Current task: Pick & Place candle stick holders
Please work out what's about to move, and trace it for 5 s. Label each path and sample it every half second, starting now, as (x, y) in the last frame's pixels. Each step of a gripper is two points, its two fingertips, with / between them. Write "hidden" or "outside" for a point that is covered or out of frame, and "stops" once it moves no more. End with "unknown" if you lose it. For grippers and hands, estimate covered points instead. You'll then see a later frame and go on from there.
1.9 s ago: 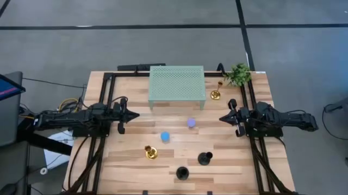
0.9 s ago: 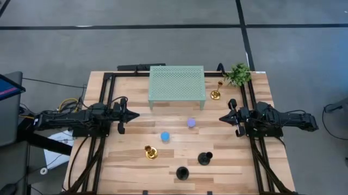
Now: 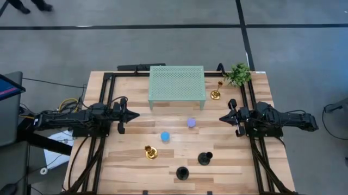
robot's right gripper: (219, 119)/(219, 119) (219, 119)/(219, 119) (219, 118)/(219, 118) (219, 105)/(219, 105) (221, 102)/(221, 102) (220, 99)/(223, 97) (219, 95)/(222, 92) (217, 94)/(222, 90) (215, 91)/(221, 88) (216, 89)/(219, 88) (215, 90)/(215, 90)

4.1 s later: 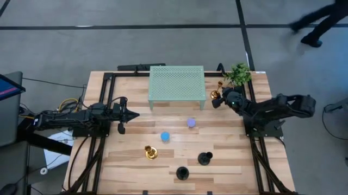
gold candlestick holder: (217, 91) (217, 90) (217, 89) (217, 87) (210, 80) (190, 72) (179, 68) (175, 67) stops
robot's right gripper: (215, 91)/(221, 88) (217, 89)/(218, 88) (214, 90)/(215, 90) (216, 85)/(217, 85) (210, 79)/(210, 79) (188, 69)/(188, 69) (178, 69)/(178, 69) (174, 67)/(174, 67) (175, 66)/(175, 66) (177, 68)/(178, 66) (191, 74)/(193, 70)

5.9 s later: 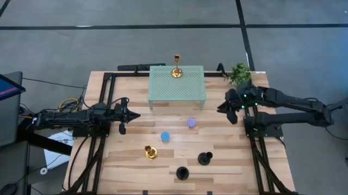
robot's right gripper: (217, 111)/(217, 109) (220, 122)/(221, 119) (208, 127)/(209, 125) (200, 135)/(200, 133) (196, 129)/(195, 127) (195, 127)/(194, 124) stops

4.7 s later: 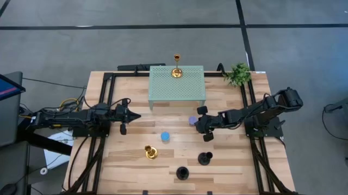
small purple candle: (193, 121) (193, 121) (193, 121) (193, 121) (193, 121) (195, 120) (194, 113) (191, 84) (192, 81) (193, 77) (194, 74)
robot's right gripper: (195, 124)/(194, 123) (195, 125)/(194, 123) (195, 124)/(194, 122) (195, 124)/(194, 122) (193, 125)/(193, 123) (194, 123)/(194, 122) (193, 116)/(193, 116) (190, 88)/(190, 88) (190, 74)/(190, 74) (191, 72)/(191, 72) (192, 76)/(192, 76)

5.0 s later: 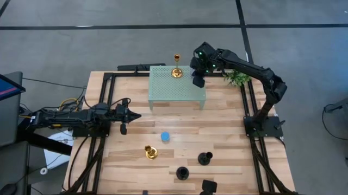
robot's right gripper: (192, 76)/(192, 76) (191, 76)/(191, 76) (192, 77)/(192, 76) (192, 77)/(192, 75) (198, 82)/(199, 80) (211, 104)/(210, 102) (206, 115)/(206, 115) (205, 118)/(205, 118) (206, 109)/(206, 109) (205, 117)/(205, 117) (214, 141)/(213, 139)

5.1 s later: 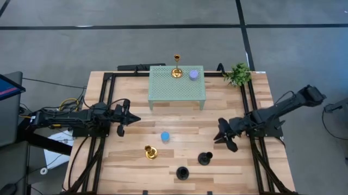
black candlestick holder: (205, 158) (205, 158) (205, 158) (204, 160) (204, 162) (203, 164) (200, 166) (196, 171) stops
robot's right gripper: (215, 143)/(214, 140) (213, 149)/(212, 145) (206, 158)/(205, 153) (205, 166)/(204, 162) (203, 166)/(201, 162) (203, 165)/(202, 162) (203, 164)/(202, 163) (203, 163)/(203, 163) (199, 164)/(198, 162) (198, 170)/(195, 163) (198, 174)/(196, 169)

